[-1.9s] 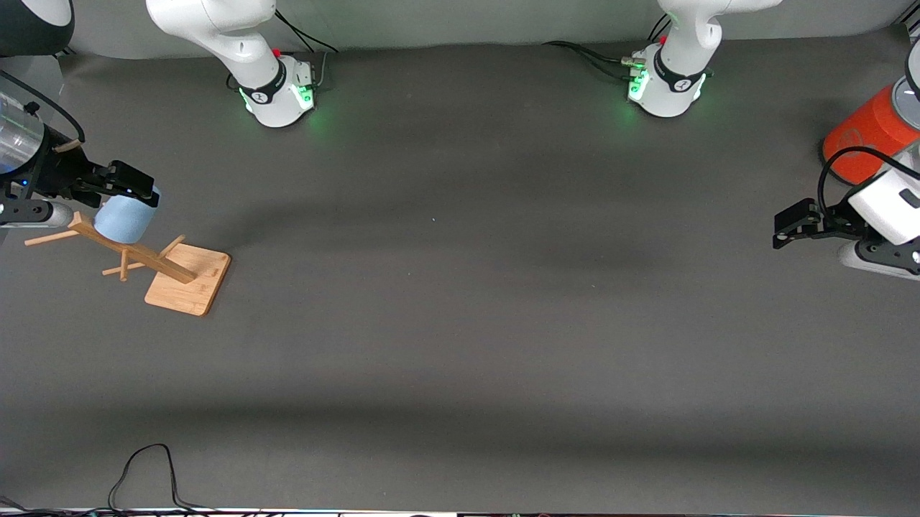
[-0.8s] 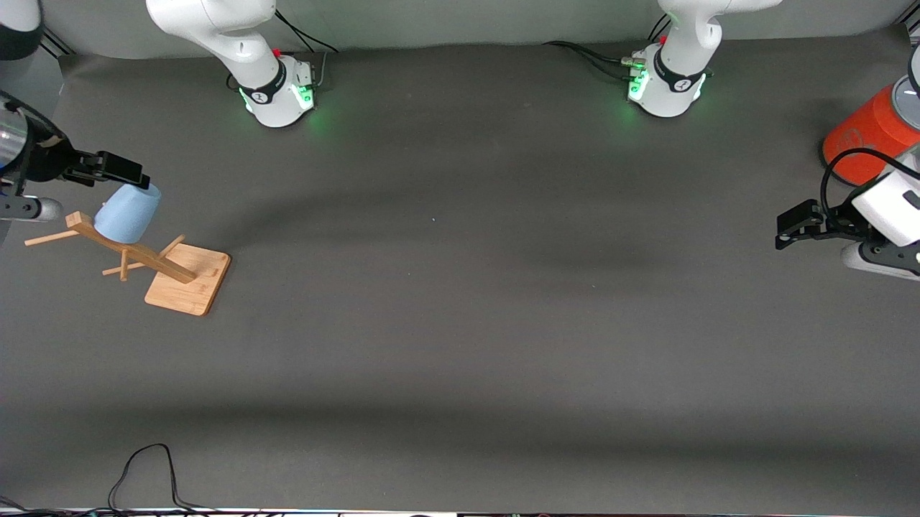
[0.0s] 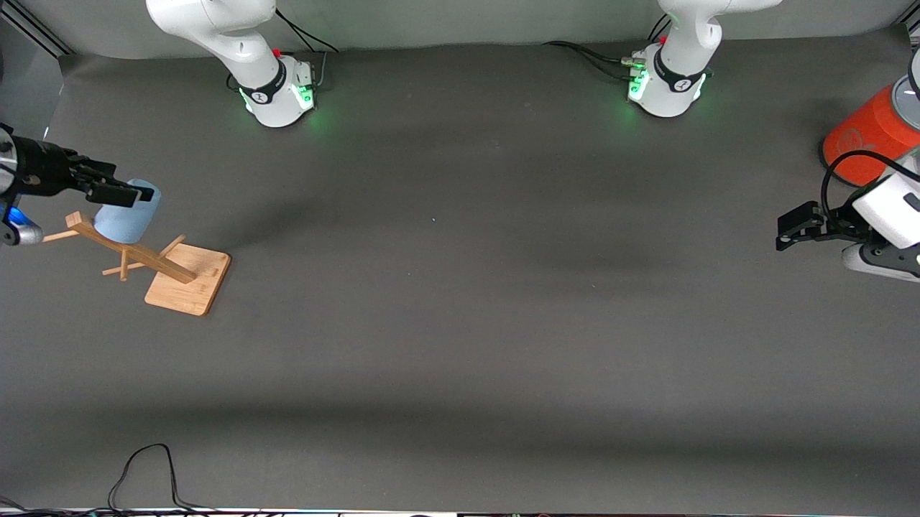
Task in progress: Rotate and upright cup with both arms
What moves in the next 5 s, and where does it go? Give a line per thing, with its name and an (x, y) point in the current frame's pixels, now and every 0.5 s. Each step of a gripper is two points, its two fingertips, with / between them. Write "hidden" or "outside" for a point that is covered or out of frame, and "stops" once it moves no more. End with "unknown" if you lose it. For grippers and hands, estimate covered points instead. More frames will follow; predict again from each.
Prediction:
light blue cup: (126, 213) (126, 213) (126, 213) (128, 213) (129, 214) (130, 215) (131, 204) (144, 194) (185, 187) (281, 203) (392, 252)
robot's left gripper: (780, 245)/(842, 257) (781, 246)/(842, 257) (781, 247)/(843, 257) (808, 252)/(868, 250) (804, 239)/(866, 245) (805, 238)/(868, 245) (806, 238)/(870, 245) (806, 238)/(870, 245) (809, 238)/(872, 245) (810, 239)/(873, 245) (802, 246)/(864, 252)
robot's right gripper: (116, 171)/(150, 194) (115, 179)/(147, 205) (122, 176)/(153, 202) (132, 185)/(162, 210) (138, 190)/(165, 212) (144, 190)/(165, 208) (147, 179)/(167, 197) (154, 166)/(173, 187) (204, 159)/(224, 181) (295, 177)/(320, 197) (391, 228)/(421, 243)

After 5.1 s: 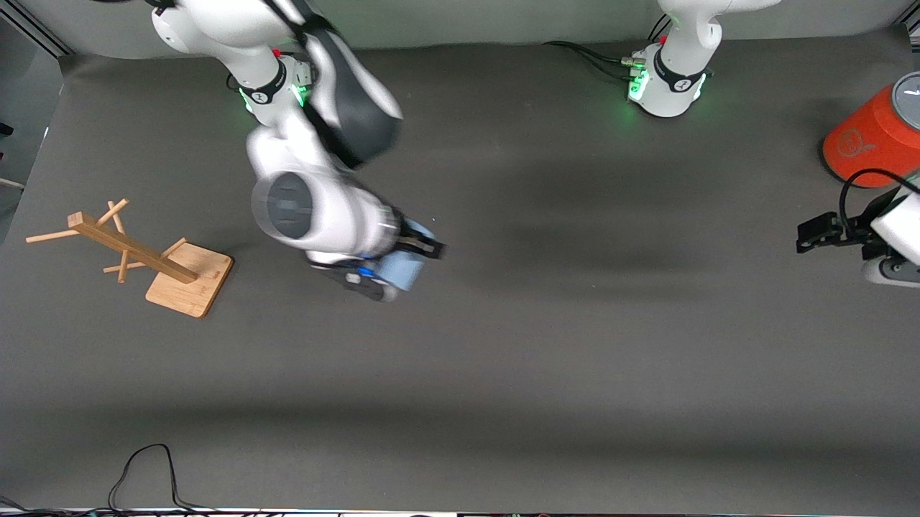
light blue cup: (404, 257) (483, 276) (495, 283) (502, 276) (498, 275) (496, 276) (496, 276) (496, 276) (493, 274) (489, 271) (481, 277)
robot's left gripper: (801, 248)/(862, 254) (794, 258)/(854, 264) (792, 257)/(851, 263) (784, 257)/(839, 257) (727, 277)/(767, 258) (670, 302)/(693, 263) (566, 291)/(584, 249) (524, 284)/(540, 248) (508, 282)/(524, 247) (503, 271)/(509, 256) (499, 267)/(500, 265)
robot's right gripper: (403, 234)/(433, 247) (473, 257)/(503, 257) (473, 277)/(496, 266) (479, 271)/(503, 257) (473, 264)/(504, 249) (412, 251)/(455, 239) (279, 231)/(331, 219) (215, 227)/(267, 216) (142, 216)/(194, 208) (125, 214)/(176, 208) (117, 215)/(170, 209)

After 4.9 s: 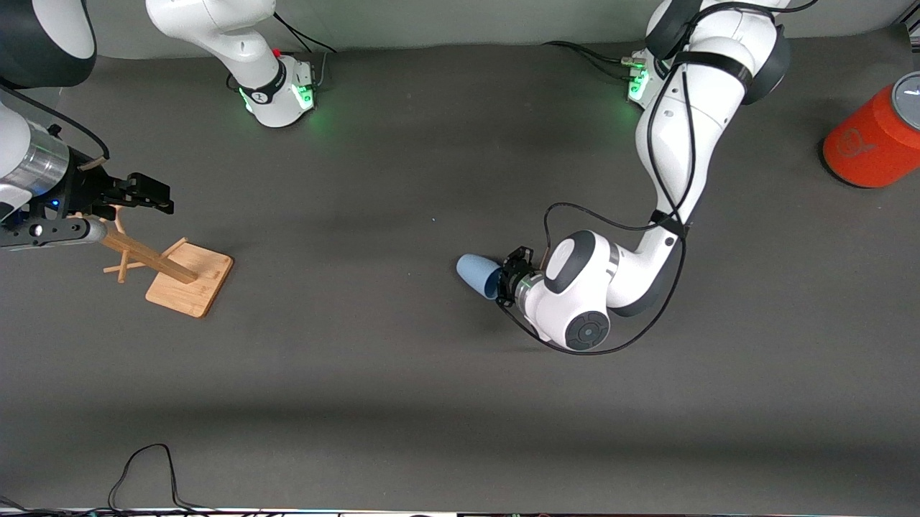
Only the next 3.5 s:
light blue cup: (480, 276) (490, 284) (486, 268) (482, 251) stops
robot's left gripper: (499, 266)/(500, 264) (503, 269)/(503, 266) (492, 253)/(491, 251) (482, 232)/(482, 229) (481, 244)/(477, 213) (483, 233)/(490, 192) (598, 258)/(625, 215) (771, 226)/(823, 199)
robot's right gripper: (117, 214)/(170, 209) (118, 216)/(171, 210) (111, 214)/(164, 209) (96, 213)/(150, 210) (113, 213)/(167, 207) stops

